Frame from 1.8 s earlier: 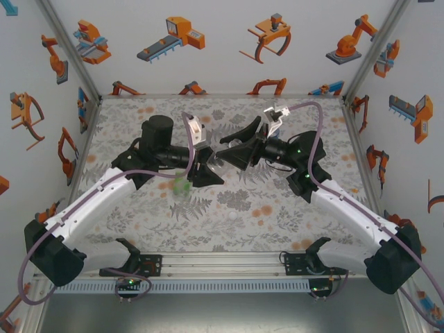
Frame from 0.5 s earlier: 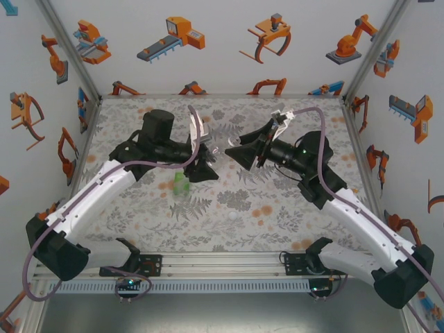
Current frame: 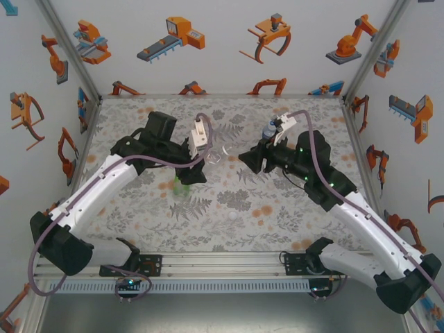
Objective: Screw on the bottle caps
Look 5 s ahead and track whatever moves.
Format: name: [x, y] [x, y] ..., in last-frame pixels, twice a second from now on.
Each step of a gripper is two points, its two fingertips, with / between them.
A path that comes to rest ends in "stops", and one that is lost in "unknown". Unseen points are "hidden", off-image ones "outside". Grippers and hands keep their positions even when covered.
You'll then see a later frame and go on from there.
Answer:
clear plastic bottle: [212, 159] [209, 164] [206, 158] [196, 147] [192, 142] [193, 143] [196, 147] [199, 149] stops
white and blue bottle cap: [232, 215] [232, 215] [232, 215] hidden hidden hidden hidden [240, 198] stops
robot's left gripper: [210, 158]/[213, 172] [207, 164]/[211, 178] [201, 157]/[207, 170] [186, 141]/[196, 154] [186, 140]/[195, 153] [187, 141]/[196, 153] [192, 145]/[200, 157] [196, 149]/[203, 162] stops
robot's right gripper: [243, 144]/[253, 139] [245, 175]/[254, 172] [241, 198]/[250, 196] [225, 208]/[235, 203] [222, 210]/[230, 206] [224, 205]/[231, 202] [237, 187]/[244, 185] stops

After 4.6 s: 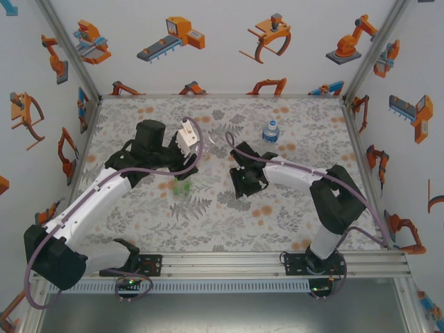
clear plastic bottle: [199, 149] [199, 149] [200, 150] [200, 150] [200, 150] [200, 150] [200, 150] [200, 150] [200, 150] [201, 152] [203, 163]
robot's left gripper: [196, 149]/[204, 161] [197, 148]/[204, 161] [197, 148]/[204, 161] [197, 149]/[204, 161] [197, 149]/[204, 161] [197, 149]/[204, 161] [197, 149]/[205, 161] [197, 149]/[205, 161] [197, 149]/[205, 161] [200, 151]/[206, 163] [208, 158]/[212, 172]
robot's right gripper: [235, 187]/[244, 185] [236, 189]/[243, 187] [230, 187]/[234, 186] [241, 187]/[248, 189] [236, 187]/[244, 185] [231, 189]/[240, 185] [231, 189]/[239, 186] [232, 191]/[240, 187] [233, 190]/[239, 187] [237, 180]/[243, 177] [240, 164]/[246, 158]

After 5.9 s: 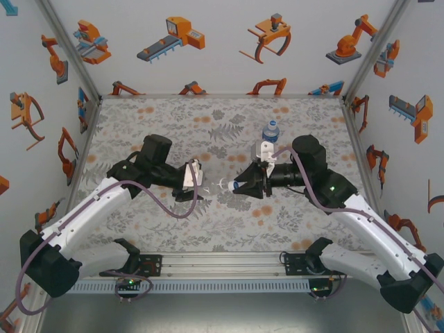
white and blue bottle cap: [233, 186] [231, 183] [230, 184] [230, 186] [228, 185] [228, 189] [225, 187] [224, 183] [228, 181] [231, 184] [231, 187]
robot's right gripper: [232, 184]/[232, 174] [229, 181]/[230, 171] [227, 185]/[228, 175] [226, 187]/[227, 176] [224, 189]/[223, 179] [225, 197]/[223, 186] [221, 182]/[224, 175] [229, 170]/[233, 174] [230, 161]/[241, 162] [233, 191]/[236, 172] [231, 196]/[230, 180]

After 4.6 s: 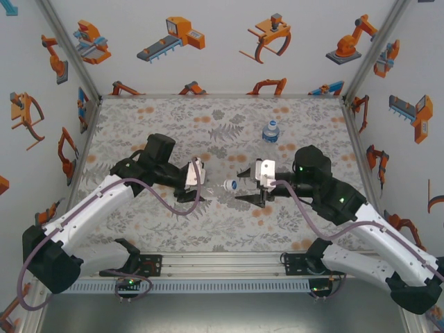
clear plastic bottle: [210, 188] [209, 191] [209, 191] [207, 185] [206, 182] [207, 182] [209, 186] [209, 190] [208, 189] [208, 183] [209, 178]
white and blue bottle cap: [232, 185] [231, 188] [232, 188] [228, 181] [228, 177] [229, 177] [231, 181] [232, 186] [231, 185] [229, 178] [228, 172]
robot's left gripper: [213, 181]/[210, 197] [213, 183]/[210, 200] [213, 183]/[210, 199] [210, 177]/[208, 193] [209, 174]/[208, 190] [210, 174]/[210, 190] [213, 179]/[211, 195] [214, 183]/[211, 199] [214, 183]/[211, 199] [211, 175]/[210, 191] [209, 170]/[210, 185]
robot's right gripper: [233, 194]/[234, 175] [230, 196]/[230, 180] [228, 192]/[228, 181] [228, 170]/[233, 168] [234, 164]/[238, 168] [233, 160]/[242, 157] [231, 188]/[232, 172] [228, 192]/[227, 178] [228, 190]/[227, 179] [230, 161]/[235, 160] [234, 154]/[238, 159]

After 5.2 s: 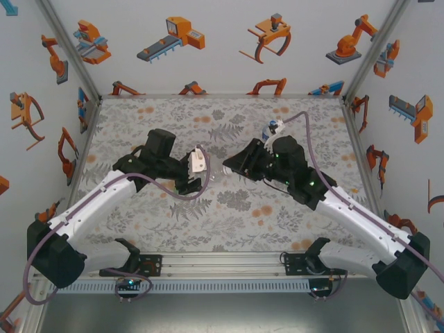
clear plastic bottle: [210, 176] [212, 182] [211, 190] [210, 190] [209, 187] [208, 180] [207, 174] [213, 176] [217, 180] stops
white and blue bottle cap: [228, 169] [232, 178] [232, 186] [232, 187] [229, 182] [226, 174] [225, 167] [230, 168] [233, 173] [234, 177] [234, 178]
robot's left gripper: [210, 169]/[211, 185] [215, 176]/[214, 192] [216, 184]/[212, 200] [217, 184]/[212, 200] [215, 183]/[211, 198] [208, 170]/[208, 186] [206, 168]/[207, 183] [216, 166]/[215, 182] [228, 177]/[220, 195] [230, 181]/[219, 198] [230, 182]/[219, 199]
robot's right gripper: [232, 151]/[238, 156] [228, 168]/[235, 152] [230, 192]/[228, 174] [230, 191]/[228, 178] [227, 184]/[227, 174] [226, 153]/[231, 154] [230, 151]/[234, 156] [236, 137]/[244, 129] [239, 164]/[237, 139] [242, 176]/[236, 156] [240, 177]/[234, 160]

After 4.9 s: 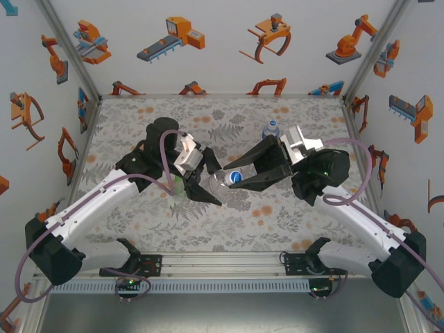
clear plastic bottle: [217, 183] [218, 180] [223, 163] [229, 154] [232, 171] [234, 186] [231, 191] [230, 184] [230, 157] [231, 154] [233, 150]
white and blue bottle cap: [234, 178] [234, 173] [237, 150] [242, 140] [248, 160] [252, 178] [246, 186] [242, 176] [237, 143] hidden hidden
robot's left gripper: [230, 182]/[219, 199] [230, 182]/[220, 199] [231, 155]/[232, 172] [231, 149]/[239, 162] [244, 162]/[246, 179] [247, 185]/[239, 203] [245, 192]/[233, 209] [245, 185]/[237, 203] [237, 158]/[241, 173] [230, 147]/[240, 167] [209, 136]/[225, 158]
robot's right gripper: [241, 177]/[235, 160] [239, 175]/[234, 163] [239, 135]/[242, 128] [247, 120]/[253, 120] [244, 128]/[253, 120] [252, 179]/[250, 158] [253, 190]/[249, 176] [244, 175]/[242, 161] [235, 133]/[240, 127] [235, 129]/[241, 125] [232, 128]/[238, 123]

